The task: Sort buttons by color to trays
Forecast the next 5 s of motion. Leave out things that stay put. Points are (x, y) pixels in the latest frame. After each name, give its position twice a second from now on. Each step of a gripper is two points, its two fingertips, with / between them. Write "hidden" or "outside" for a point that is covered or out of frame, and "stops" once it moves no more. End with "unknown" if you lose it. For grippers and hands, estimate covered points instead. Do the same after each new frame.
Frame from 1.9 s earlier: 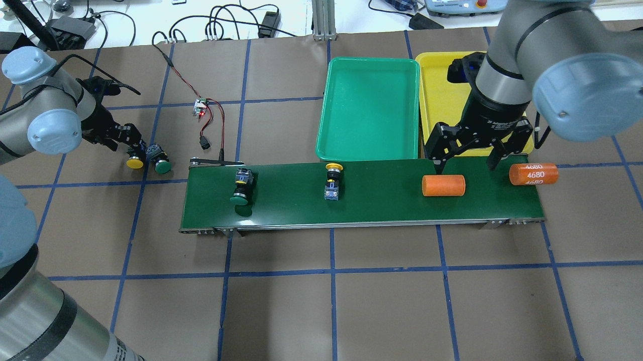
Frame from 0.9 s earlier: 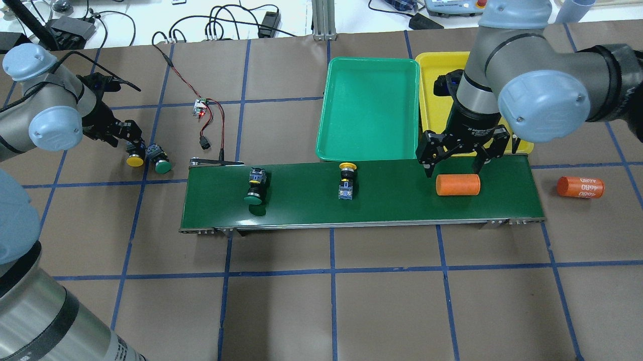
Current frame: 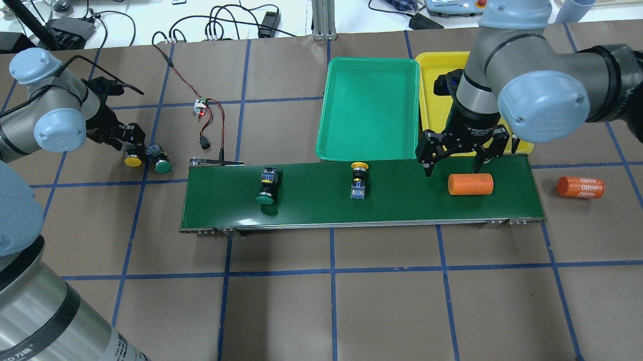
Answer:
plain orange cylinder: (470, 185) (477, 184) (484, 183) (491, 183) (499, 183) (507, 183) (515, 183) (522, 182) (530, 182) (541, 182) (552, 216)
yellow push button: (359, 180) (366, 180) (372, 180) (379, 179) (386, 179) (393, 179) (400, 179) (408, 178) (415, 178) (422, 178) (432, 176)
green push button: (268, 186) (274, 186) (281, 186) (287, 185) (294, 185) (301, 185) (309, 185) (316, 185) (323, 184) (331, 183) (338, 183)
yellow push button: (134, 152) (128, 149) (125, 149) (155, 160) (184, 173) (198, 181) (205, 182) (213, 182) (220, 181) (228, 180) (236, 180)
robot's left gripper: (122, 148)/(142, 148) (126, 149)/(140, 149) (120, 145)/(135, 146) (153, 159)/(169, 161) (194, 172)/(209, 177) (196, 176)/(211, 181) (186, 170)/(214, 175) (153, 135)/(191, 135) (121, 125)/(157, 119) (128, 138)/(160, 130) (138, 153)/(169, 143)
robot's right gripper: (428, 173)/(472, 171) (426, 172)/(469, 171) (419, 175)/(461, 173) (415, 181)/(456, 179) (415, 183)/(456, 180) (415, 183)/(456, 181) (414, 182)/(455, 180) (410, 181)/(451, 182) (409, 183)/(449, 184) (409, 189)/(446, 190) (424, 188)/(438, 188)

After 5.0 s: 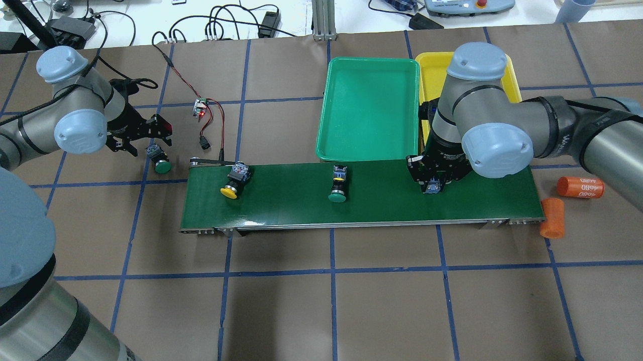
plain orange cylinder: (553, 218) (566, 225) hidden hidden hidden (588, 231) (588, 231) (588, 231) (588, 231) (588, 231) hidden
yellow push button: (432, 175) (441, 133) (437, 122) (440, 121) (442, 122) (442, 122) (442, 122) hidden hidden hidden (442, 122)
green push button: (339, 183) (347, 183) (354, 183) (362, 183) (370, 183) (378, 182) (386, 182) (394, 182) (401, 182) (408, 174) (401, 129)
yellow push button: (236, 180) (243, 180) (251, 180) (258, 180) (266, 179) (273, 179) (281, 179) (289, 179) (296, 178) (304, 178) (312, 178)
green push button: (158, 158) (157, 157) (149, 145) (157, 143) (171, 164) (182, 178) (193, 180) (203, 180) (211, 180) (220, 180) (227, 180)
robot's left gripper: (139, 153)/(169, 144) (146, 153)/(163, 148) (135, 137)/(150, 135) (153, 131)/(169, 132) (173, 160)/(188, 163) (183, 165)/(197, 169) (191, 167)/(205, 170) (199, 168)/(213, 172) (184, 158)/(216, 167) (148, 140)/(187, 148) (125, 147)/(170, 153)
robot's right gripper: (424, 187)/(438, 187) (434, 139)/(448, 139) (438, 116)/(451, 116) (431, 116)/(460, 115) (434, 133)/(473, 132) (436, 178)/(476, 176) (431, 181)/(471, 180) (396, 175)/(437, 174) (389, 182)/(425, 181) (400, 178)/(415, 178) (391, 125)/(403, 125)

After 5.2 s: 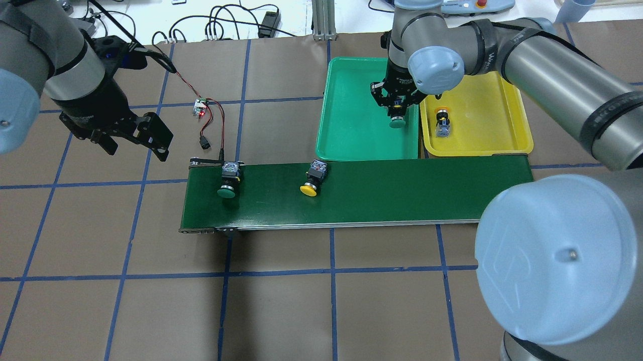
yellow push button: (314, 178) (321, 178) (329, 178) (336, 178) (344, 177) (351, 177) (358, 176) (365, 176) (372, 176) (380, 176) (388, 175)
green push button: (229, 179) (237, 179) (244, 179) (251, 179) (258, 179) (266, 179) (273, 178) (280, 178) (287, 178) (295, 178) (302, 178)
robot's left gripper: (117, 152)/(164, 158) (107, 168)/(156, 172) (133, 168)/(181, 164) (134, 161)/(181, 157) stops
robot's right gripper: (390, 114)/(402, 113) (397, 110)/(414, 109) (418, 112)/(455, 109) (439, 147)/(479, 145) (438, 160)/(477, 158) (437, 163)/(475, 161) (436, 165)/(474, 163) (431, 165)/(469, 164) (399, 161)/(438, 162) (374, 162)/(413, 165) (374, 169)/(408, 171)

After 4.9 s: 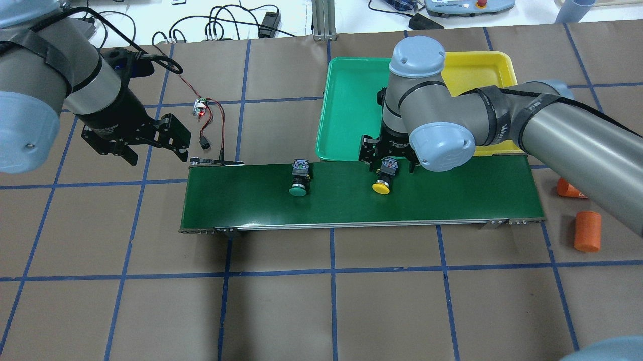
yellow push button: (386, 175) (395, 174) (418, 143) (457, 106) (460, 115) stops
green push button: (300, 178) (307, 178) (315, 177) (323, 176) (330, 176) (338, 176) (345, 175) (353, 175) (361, 175) (369, 174) (377, 174)
robot's left gripper: (139, 161)/(185, 158) (139, 168)/(185, 165) (140, 169)/(186, 166) (132, 157)/(179, 155) (146, 144)/(193, 145) (151, 143)/(198, 145) (151, 145)/(198, 147) stops
robot's right gripper: (373, 168)/(409, 170) (385, 171)/(405, 171) (406, 140)/(424, 140) (447, 101)/(464, 99) (452, 100)/(482, 97) (455, 122)/(491, 118) (443, 170)/(479, 165) (440, 174)/(476, 169) stops

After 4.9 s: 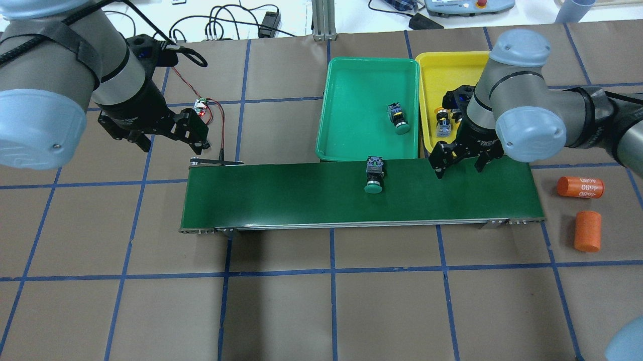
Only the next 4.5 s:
green push button: (375, 174) (383, 174) (391, 174) (398, 173) (406, 173) (415, 173) (413, 151) (391, 112) (383, 116) (376, 120)
robot's right gripper: (439, 175)/(475, 169) (439, 175)/(475, 169) (437, 175)/(473, 169) (417, 166)/(454, 160) (398, 167)/(435, 163) (400, 167)/(427, 164) (402, 143)/(418, 141) (379, 103)/(394, 102) (374, 99)/(408, 97) (388, 99)/(431, 96)

